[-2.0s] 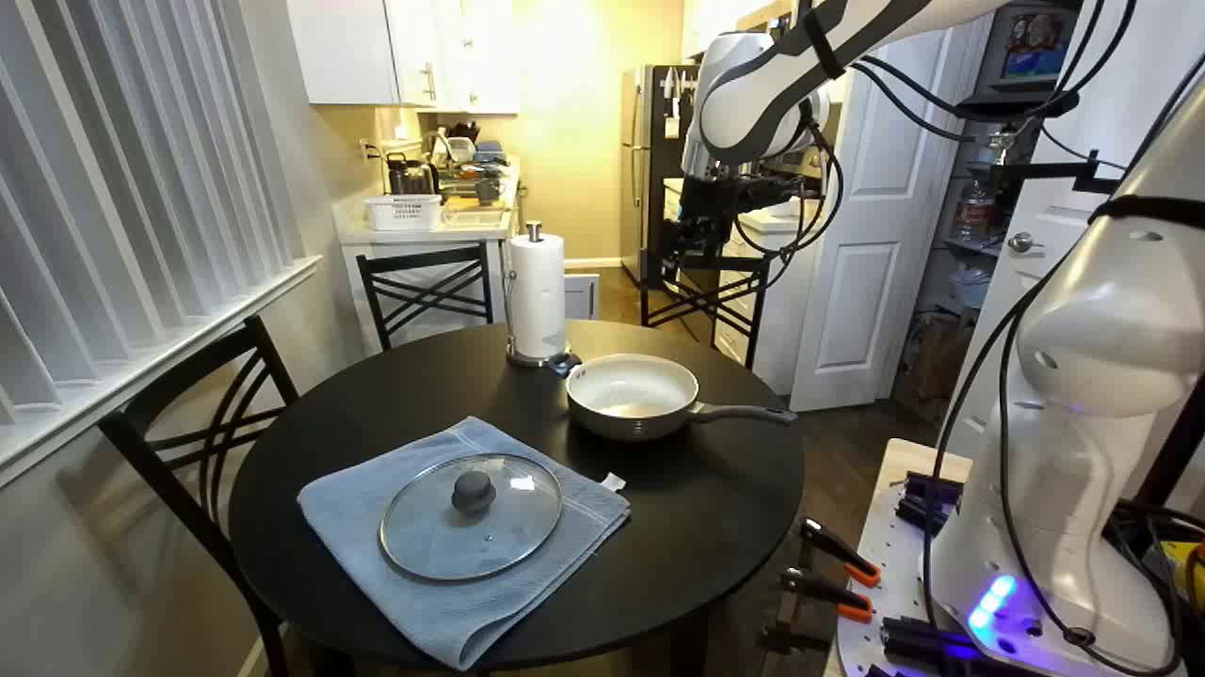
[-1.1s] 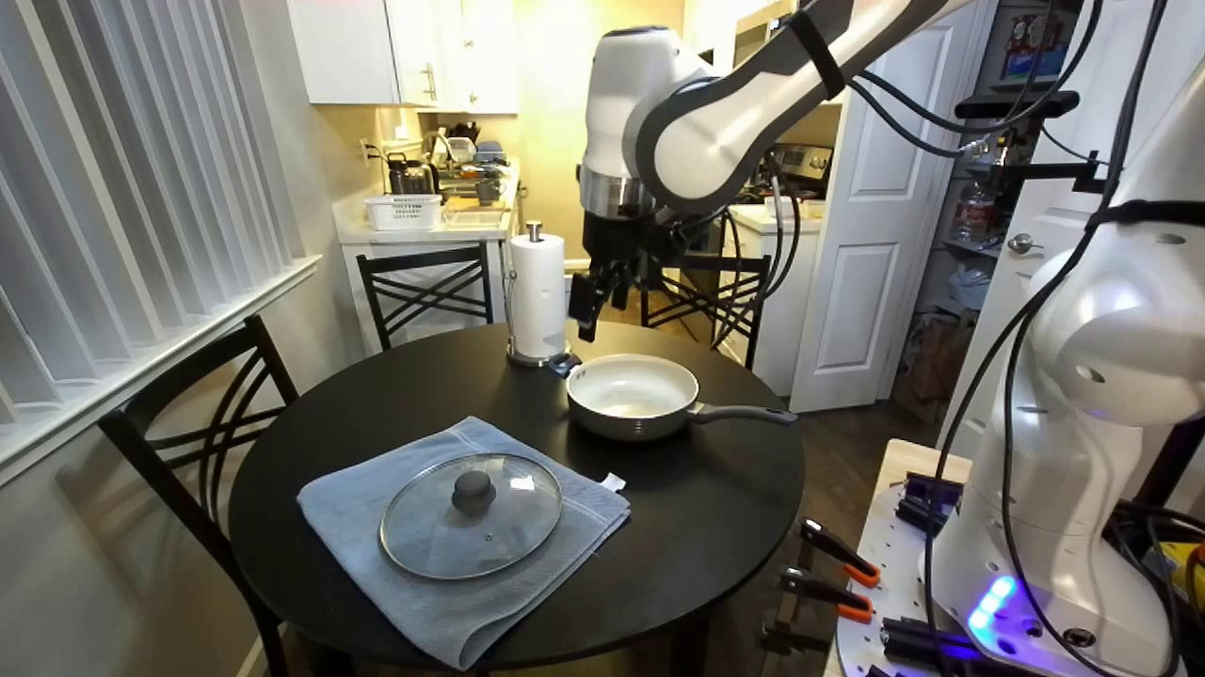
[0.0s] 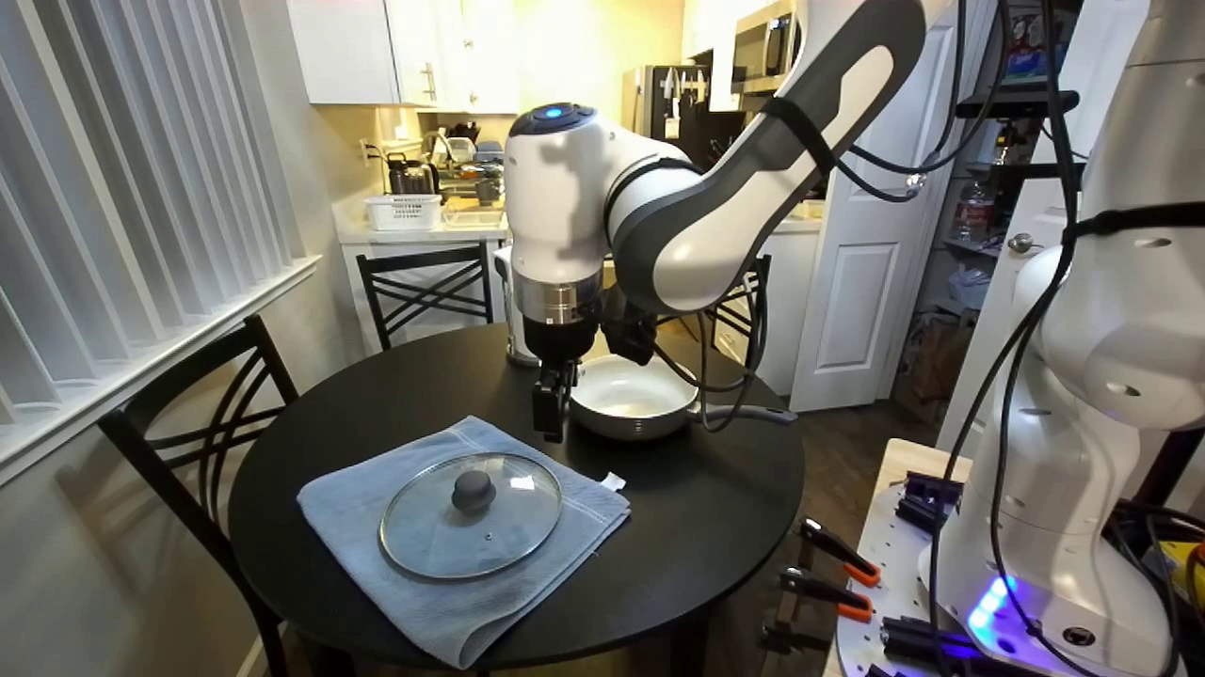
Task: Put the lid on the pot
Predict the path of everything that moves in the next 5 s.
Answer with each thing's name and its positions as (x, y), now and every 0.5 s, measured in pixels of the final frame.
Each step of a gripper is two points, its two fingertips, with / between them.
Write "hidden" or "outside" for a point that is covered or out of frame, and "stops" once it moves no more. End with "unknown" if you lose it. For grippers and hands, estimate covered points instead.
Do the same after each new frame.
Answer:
gripper: (569, 386)/(554, 436) (569, 386)/(554, 436) (569, 386)/(554, 436) (556, 385)/(540, 436) (512, 412)/(492, 465) (493, 451)/(464, 499) (494, 458)/(457, 497) (493, 463)/(447, 494) (492, 473)/(443, 500) (498, 468)/(449, 492) (487, 476)/(457, 491)

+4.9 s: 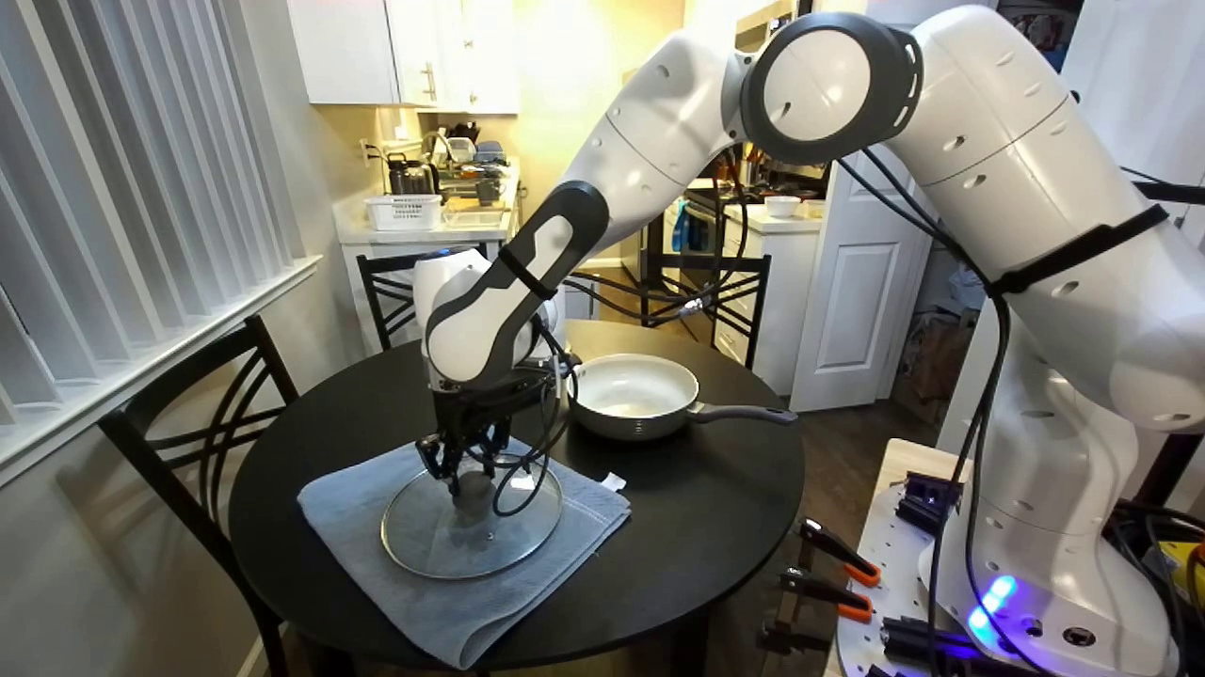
glass lid with gray knob: (471, 513) (470, 511) (463, 472) (508, 395) (576, 350) (625, 349) (632, 368) (630, 381) stops
gripper: (489, 475)/(456, 491) (487, 476)/(457, 491) (480, 435)/(448, 449) (507, 359)/(476, 370) (594, 314)/(566, 318) (646, 323)/(619, 326) (644, 351)/(618, 353) (644, 361)/(618, 361) (646, 347)/(620, 346) (637, 354)/(612, 353) (644, 359)/(618, 359)

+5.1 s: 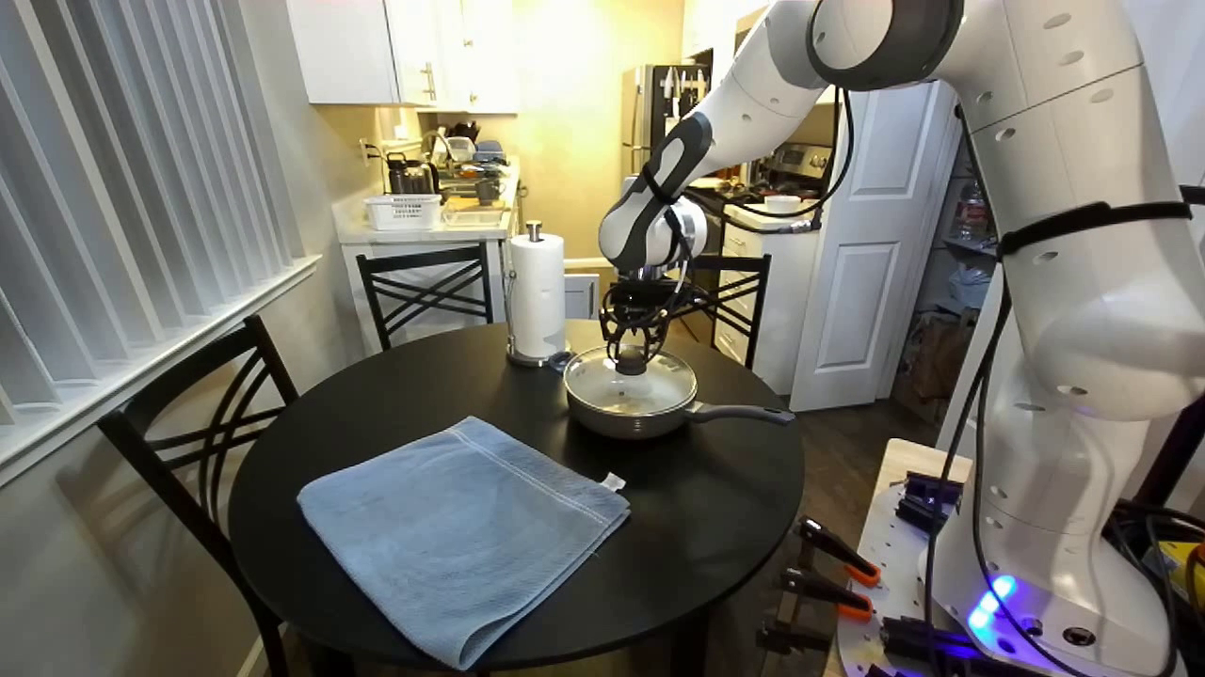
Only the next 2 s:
gripper: (644, 359)/(618, 359) (642, 361)/(617, 361) (645, 365)/(615, 368) (639, 339)/(596, 342) (638, 337)/(595, 340)

